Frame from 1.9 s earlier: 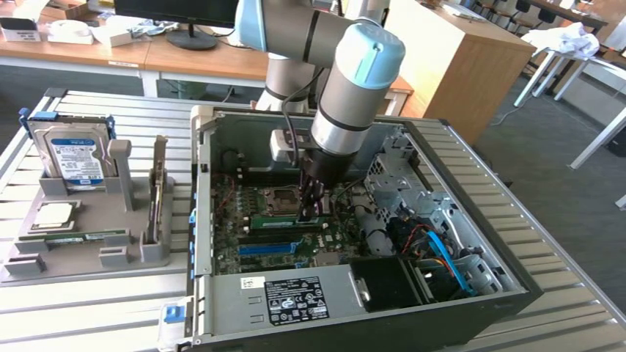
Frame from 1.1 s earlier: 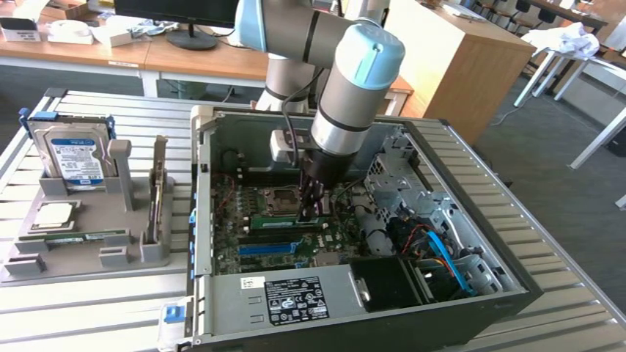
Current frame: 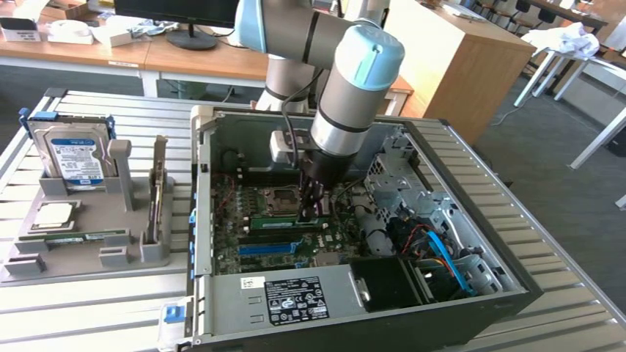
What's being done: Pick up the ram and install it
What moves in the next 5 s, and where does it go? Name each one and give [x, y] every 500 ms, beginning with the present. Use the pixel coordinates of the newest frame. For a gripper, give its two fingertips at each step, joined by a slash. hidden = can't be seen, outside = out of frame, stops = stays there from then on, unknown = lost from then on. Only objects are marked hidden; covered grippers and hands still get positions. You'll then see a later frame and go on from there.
gripper: [302, 221]/[302, 222] [302, 222]/[302, 222] [302, 222]/[302, 223] [302, 223]/[302, 223] [302, 222]/[302, 224] [301, 220]/[303, 227] [301, 220]/[303, 227] [301, 219]/[303, 226] [302, 216]/[304, 223] [304, 211]/[306, 218] [306, 206]/[308, 212]

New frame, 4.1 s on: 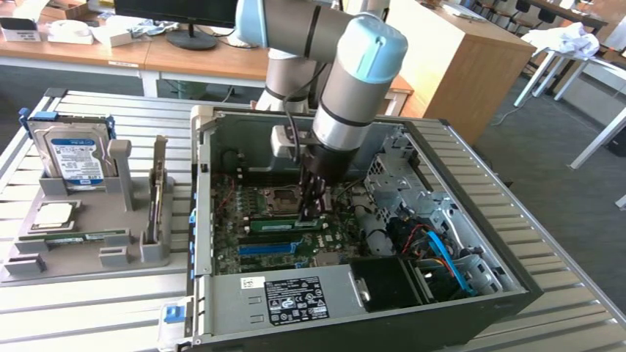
gripper: [303, 215]/[304, 222] [304, 210]/[306, 217] [306, 204]/[308, 211] [308, 199]/[310, 206] [310, 194]/[312, 201] [312, 189]/[314, 195] [314, 182]/[316, 189] [316, 176]/[318, 183] [318, 171]/[320, 177] [319, 166]/[321, 173] [319, 165]/[322, 172]

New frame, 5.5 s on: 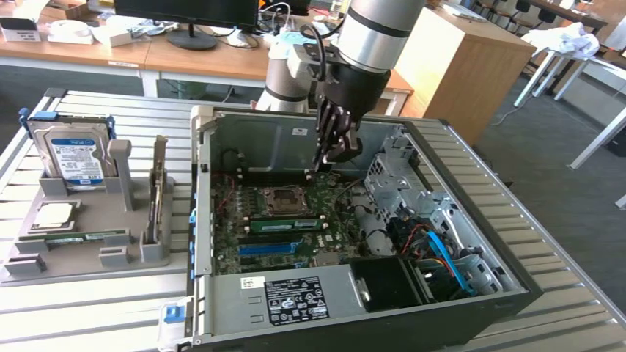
gripper: [319, 165]/[322, 172] [320, 166]/[321, 172] [321, 168]/[321, 169] [321, 168]/[321, 169] [321, 168]/[321, 169] [322, 168]/[322, 169] [326, 169]/[326, 169] [331, 169]/[331, 169] [334, 169]/[334, 169] [339, 169]/[339, 169] [340, 169]/[340, 169]

